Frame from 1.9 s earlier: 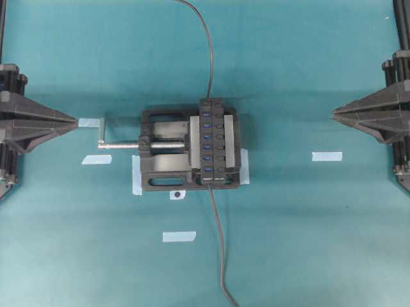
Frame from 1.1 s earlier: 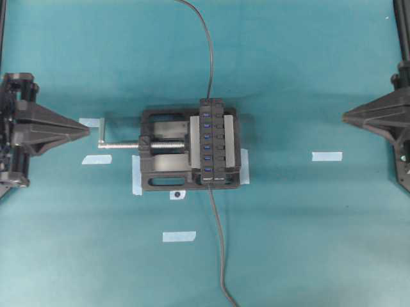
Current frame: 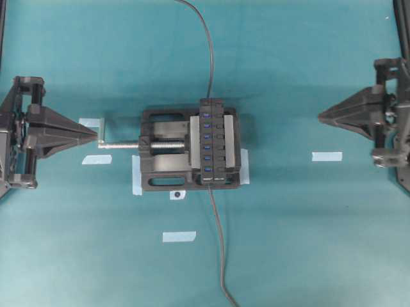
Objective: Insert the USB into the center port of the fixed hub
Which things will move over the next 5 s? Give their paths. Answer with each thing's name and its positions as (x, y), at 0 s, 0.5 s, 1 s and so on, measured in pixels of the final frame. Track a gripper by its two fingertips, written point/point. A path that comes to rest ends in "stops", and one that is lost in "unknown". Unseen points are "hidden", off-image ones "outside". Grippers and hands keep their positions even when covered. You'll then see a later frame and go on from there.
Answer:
robot's left gripper: (103, 135)/(103, 138) (103, 137)/(103, 139) (103, 137)/(103, 140) (104, 138)/(103, 140) (104, 138)/(103, 140) (104, 138)/(103, 140) (104, 138)/(103, 140) (102, 138)/(102, 140) (94, 137)/(94, 140) stops
robot's right gripper: (322, 118)/(322, 118) (296, 110)/(296, 110) (265, 106)/(265, 106) (244, 101)/(244, 101) (224, 98)/(224, 98) (222, 103)/(222, 103) (214, 102)/(215, 96) (209, 116)/(213, 82) (202, 115)/(205, 83) (201, 114)/(205, 87) (203, 108)/(205, 96)

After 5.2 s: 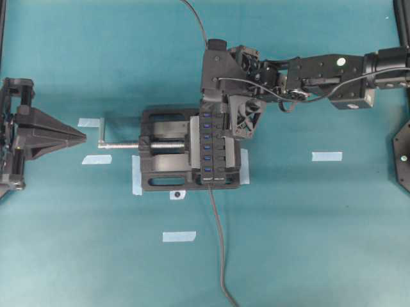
black USB plug with cable: (206, 102) (205, 99) (204, 97) (206, 108) (206, 114) (205, 119) (204, 122) (204, 126) (204, 128) (205, 130) (205, 131)
robot's right gripper: (204, 106)/(205, 98) (202, 103)/(203, 98) (202, 100)/(202, 95) (206, 110)/(206, 105) (205, 116)/(205, 111) (204, 121)/(204, 116) (200, 123)/(200, 118) (201, 127)/(201, 123) (204, 131)/(204, 126) stops

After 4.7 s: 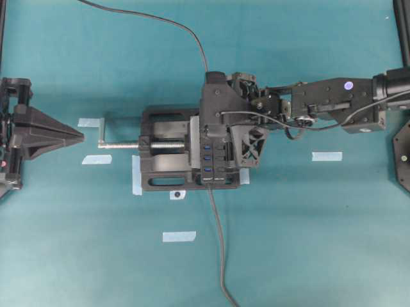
robot's right gripper: (203, 133)/(203, 128) (203, 134)/(203, 129) (204, 135)/(204, 130) (204, 135)/(204, 131) (205, 136)/(205, 131) (207, 136)/(207, 132) (210, 138)/(210, 134) (210, 139)/(210, 135) (212, 139)/(212, 135) (210, 148)/(211, 122) (210, 146)/(212, 117)

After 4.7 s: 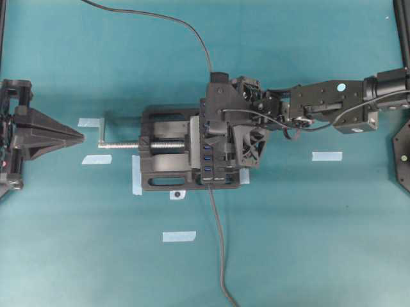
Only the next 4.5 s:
robot's right gripper: (210, 148)/(211, 119) (212, 143)/(213, 113) (214, 141)/(216, 111) (214, 141)/(216, 111) (216, 142)/(217, 112) (222, 142)/(223, 111) (225, 142)/(226, 112) stops

